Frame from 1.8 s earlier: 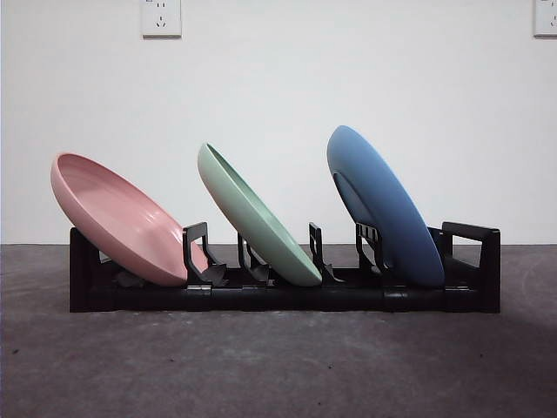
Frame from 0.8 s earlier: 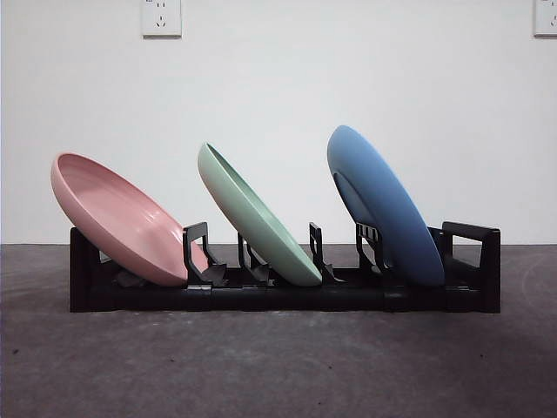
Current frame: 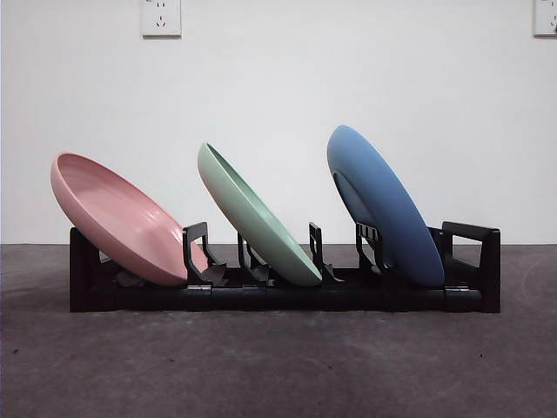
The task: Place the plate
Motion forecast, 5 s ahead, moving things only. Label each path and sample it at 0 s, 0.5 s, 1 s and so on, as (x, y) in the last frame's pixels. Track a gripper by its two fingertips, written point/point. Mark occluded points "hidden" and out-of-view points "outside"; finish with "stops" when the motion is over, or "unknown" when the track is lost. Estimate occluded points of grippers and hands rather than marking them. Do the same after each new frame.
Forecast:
blue plate: (386, 206) (386, 206) (386, 206) (386, 207) (379, 193) (378, 115) (370, 32) (397, 139) (343, 262) (296, 337) (293, 358)
right gripper: outside (441, 43)/(488, 69) (353, 74)/(399, 91) (332, 118)/(359, 124) (331, 134)/(343, 134) (330, 53)/(341, 53) outside (386, 143)/(400, 137) (288, 258)/(304, 250) (145, 228)/(193, 233) (50, 85)/(138, 109)

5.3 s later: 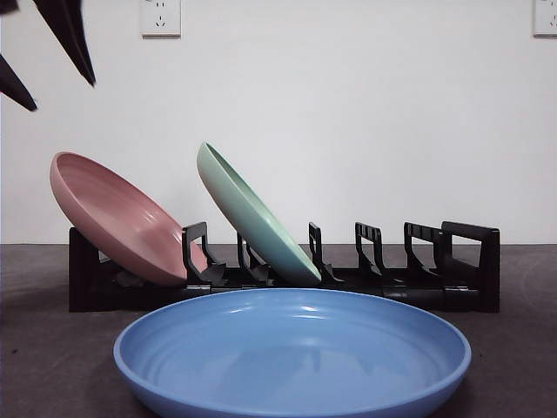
pink plate: (129, 219) (128, 219) (115, 202) (71, 133) (64, 112) (80, 153) (159, 266) (258, 325) (286, 343) stops
left gripper: (35, 110)/(94, 85) (51, 168)/(100, 157) (52, 159)/(61, 157) (0, 105)/(4, 103) outside outside (8, 256)/(21, 245) (106, 310)/(122, 301) (106, 334)/(168, 302) (64, 285)/(144, 252) outside

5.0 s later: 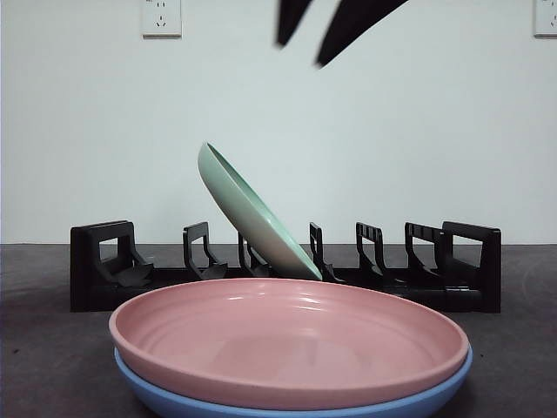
green plate: (259, 215) (259, 215) (259, 215) (265, 165) (314, 100) (409, 133) (357, 177) (312, 252) (285, 329) stops
right gripper: (280, 46)/(319, 65) (181, 120)/(220, 131) (183, 161)/(219, 164) (205, 112)/(215, 110) (263, 51)/(273, 49) (376, 108)/(384, 104) (354, 170)/(364, 166) (304, 252)/(313, 245) (239, 363)/(253, 348) (329, 70)/(368, 80) (457, 69)/(488, 74)

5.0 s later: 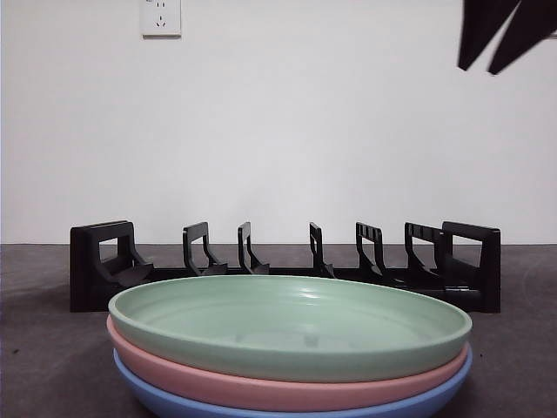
right gripper: (462, 70)/(493, 74) (446, 57)/(451, 60) (429, 40)/(434, 43) (423, 33)/(428, 35) (422, 31)/(426, 34) outside outside outside outside outside outside

